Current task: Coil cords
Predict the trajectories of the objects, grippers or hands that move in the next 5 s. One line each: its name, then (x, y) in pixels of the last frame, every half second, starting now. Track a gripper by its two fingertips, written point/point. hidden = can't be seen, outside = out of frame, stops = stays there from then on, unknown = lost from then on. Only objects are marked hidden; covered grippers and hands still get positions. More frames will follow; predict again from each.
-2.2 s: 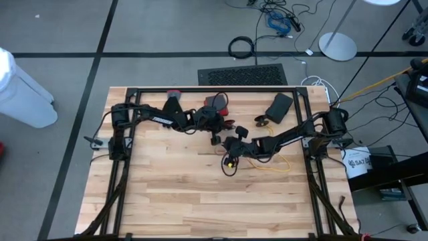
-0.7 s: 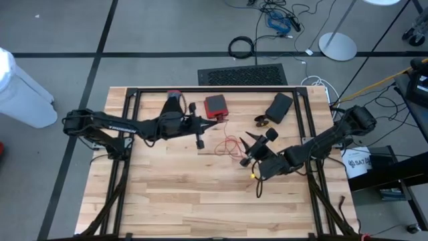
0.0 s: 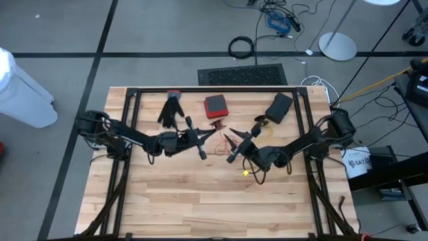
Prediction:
robot's left gripper: (216, 131)/(216, 131) (217, 135)/(217, 135) (217, 136)/(217, 136) (217, 136)/(217, 136) (218, 137)/(218, 138) (218, 138)/(218, 138) (218, 138)/(218, 138) (218, 139)/(218, 140) stops

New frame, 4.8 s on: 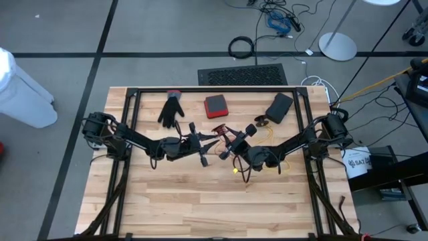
robot's left gripper: (218, 138)/(219, 142) (218, 139)/(219, 143) (217, 138)/(218, 142) (215, 131)/(217, 136) (217, 130)/(219, 134) (217, 129)/(218, 133) (218, 129)/(218, 130) (216, 126)/(217, 126) (217, 128)/(217, 128) stops
robot's right gripper: (222, 128)/(225, 126) (224, 129)/(227, 127) (226, 132)/(229, 129) (226, 133)/(229, 130) (224, 134)/(227, 131) (223, 134)/(226, 132) (223, 135)/(225, 132) (232, 134)/(236, 131) (225, 139)/(228, 135) (224, 136)/(228, 133) (225, 132)/(227, 131)

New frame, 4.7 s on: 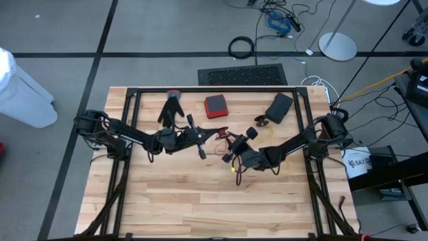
black spool for red cord: (222, 133) (221, 135) (218, 131) (215, 125) (217, 124) (217, 123) (218, 122) (220, 125) (222, 132) (222, 134) (220, 128)
robot's left gripper: (217, 130)/(217, 130) (218, 131)/(218, 131) (214, 128)/(214, 128) (212, 122)/(212, 122) (214, 122)/(214, 122) (213, 120)/(213, 120) (214, 120)/(214, 120) (216, 123)/(216, 123) (218, 130)/(218, 130) (218, 131)/(218, 131) (216, 125)/(216, 125)
robot's right gripper: (225, 134)/(227, 132) (226, 132)/(226, 132) (230, 132)/(230, 132) (220, 141)/(220, 141) (229, 132)/(229, 132) (226, 146)/(227, 145) (226, 151)/(229, 147) (226, 137)/(230, 132) (222, 132)/(225, 127) (226, 125)/(226, 125) (231, 128)/(231, 128)

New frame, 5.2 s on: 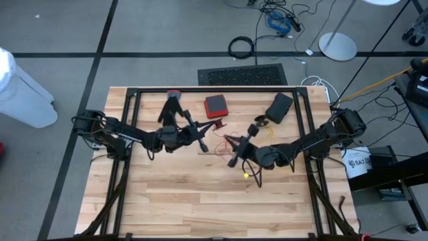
black spool for red cord: (219, 125) (221, 124) (217, 127) (215, 121) (216, 114) (217, 113) (217, 113) (219, 116) (220, 122) (221, 127) (220, 128)
robot's left gripper: (215, 122)/(215, 122) (216, 121)/(216, 121) (215, 125)/(215, 125) (211, 118)/(211, 118) (213, 112)/(213, 112) (213, 111)/(213, 111) (212, 112)/(212, 112) (214, 115)/(214, 115) (216, 121)/(216, 121) (217, 124)/(217, 124) (217, 125)/(217, 125)
robot's right gripper: (225, 135)/(225, 135) (231, 128)/(231, 128) (244, 125)/(244, 125) (230, 145)/(230, 145) (228, 146)/(228, 146) (233, 141)/(233, 141) (232, 147)/(235, 143) (230, 142)/(235, 136) (225, 131)/(229, 126) (225, 128)/(227, 124) (231, 123)/(231, 123)

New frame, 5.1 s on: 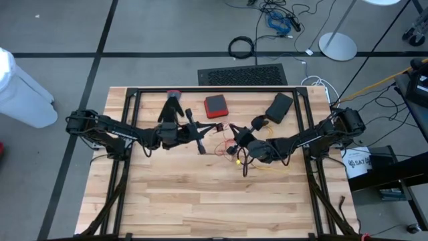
black spool for red cord: (219, 128) (218, 123) (218, 118) (218, 120) (211, 119) (213, 120) (215, 120) (217, 120) (214, 125) (212, 129) (217, 131)
robot's left gripper: (216, 124)/(216, 124) (213, 119)/(213, 119) (214, 115)/(214, 115) (215, 119)/(215, 119) (209, 117)/(209, 117) (209, 109)/(209, 109) (213, 107)/(213, 107) (214, 117)/(214, 117) (211, 123)/(211, 123) (211, 126)/(211, 126) (215, 128)/(215, 128)
robot's right gripper: (230, 125)/(230, 125) (224, 135)/(224, 135) (222, 136)/(222, 136) (238, 124)/(238, 124) (241, 128)/(241, 128) (223, 143)/(223, 143) (223, 138)/(223, 138) (241, 124)/(241, 124) (246, 131)/(246, 131) (241, 141)/(244, 136) (225, 142)/(228, 137)

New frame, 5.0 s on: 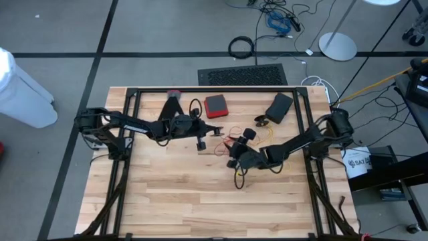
black spool for red cord: (217, 131) (217, 133) (219, 132) (221, 131) (222, 130) (230, 126) (238, 122) stops
robot's right gripper: (225, 142)/(228, 137) (221, 141)/(224, 135) (221, 136)/(225, 131) (223, 131)/(226, 128) (224, 129)/(226, 127) (229, 127)/(231, 125) (231, 129)/(231, 129) (231, 130)/(232, 129) (238, 121)/(240, 119) (242, 113)/(244, 111) (239, 115)/(243, 112)

